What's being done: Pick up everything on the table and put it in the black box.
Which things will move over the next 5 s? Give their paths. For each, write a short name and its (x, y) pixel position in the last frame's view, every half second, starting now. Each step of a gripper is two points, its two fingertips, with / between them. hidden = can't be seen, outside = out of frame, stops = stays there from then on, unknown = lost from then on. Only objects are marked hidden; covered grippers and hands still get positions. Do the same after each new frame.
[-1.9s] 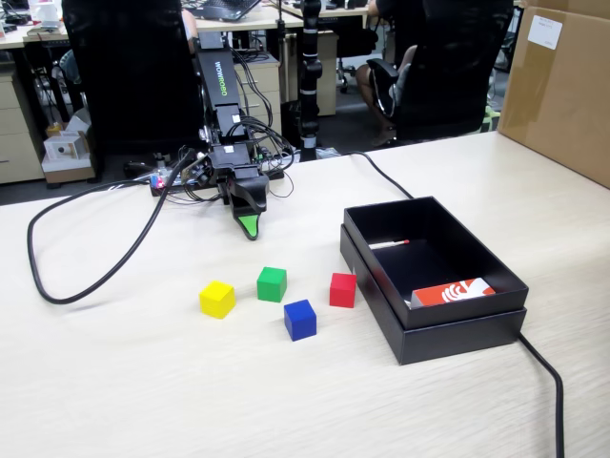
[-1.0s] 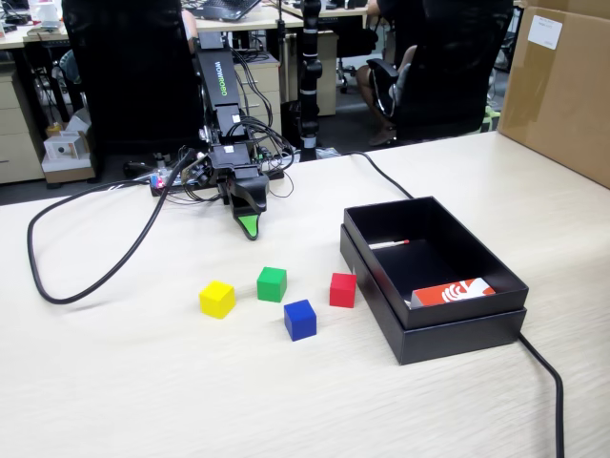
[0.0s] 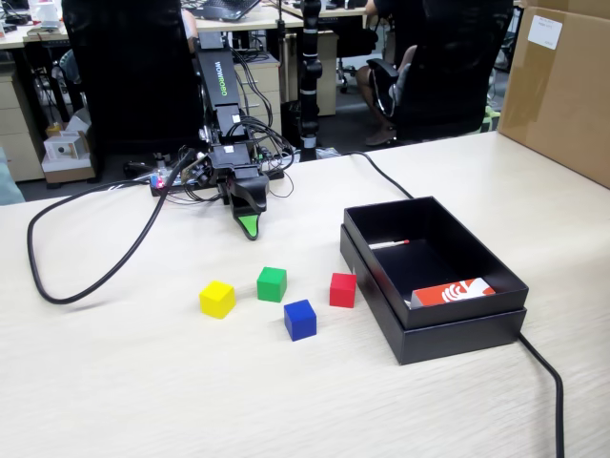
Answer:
yellow cube: (217, 300) (217, 300) (217, 300) (217, 300) (220, 292) (308, 214) (382, 215) (401, 249) (401, 262) (401, 267) (401, 267)
black robot gripper: (254, 239)/(260, 212) (237, 238)/(237, 224) (221, 238)/(213, 236) (212, 273)/(198, 289) (217, 288)/(208, 307) (300, 221)/(307, 231) (371, 223)/(385, 231) (367, 235)/(381, 244) (327, 216)/(338, 223) (297, 234)/(302, 247) (274, 276)/(270, 300)

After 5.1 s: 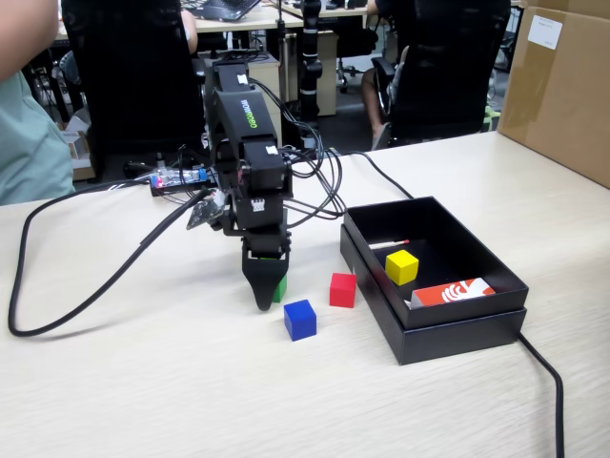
green cube: (272, 284) (318, 224) (368, 216) (388, 232) (387, 241) (386, 249) stops
blue cube: (300, 320) (300, 320) (300, 320) (300, 320) (300, 320) (300, 320) (301, 318) (301, 315) (330, 251) (400, 216) (407, 244)
black robot gripper: (270, 284)/(264, 310) (313, 234)/(316, 243) (361, 229)/(372, 231) (366, 245)/(380, 251) (339, 257)/(354, 266) (312, 268)/(329, 281) (300, 286)/(311, 301) (297, 307)/(298, 325) (315, 256)/(325, 264) (384, 219)/(404, 224) (395, 244)/(412, 254)

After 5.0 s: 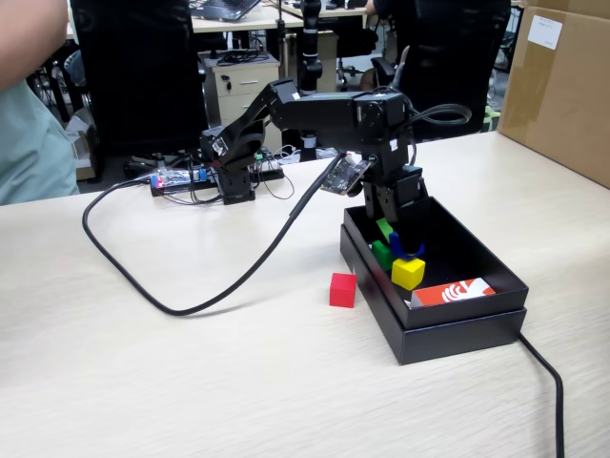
red cube: (342, 290) (342, 290) (342, 290) (342, 290) (352, 262) (363, 227) (375, 191) (381, 202) (385, 224) (387, 233) (387, 233)
black robot gripper: (395, 244)/(412, 254) (361, 207)/(389, 207) (322, 247)/(325, 265) (332, 280)/(337, 298) (342, 262)/(350, 276) (352, 232)/(363, 241) (362, 202)/(377, 206) (366, 205)/(386, 213) (368, 217)/(394, 230) (324, 190)/(349, 189) (258, 208)/(267, 194)

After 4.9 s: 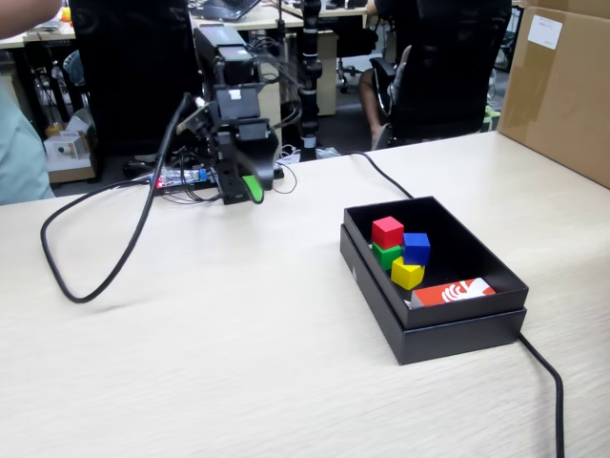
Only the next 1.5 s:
black robot gripper: (259, 202)/(269, 189) (252, 232)/(262, 216) (252, 237)/(259, 214) (252, 239)/(258, 213)

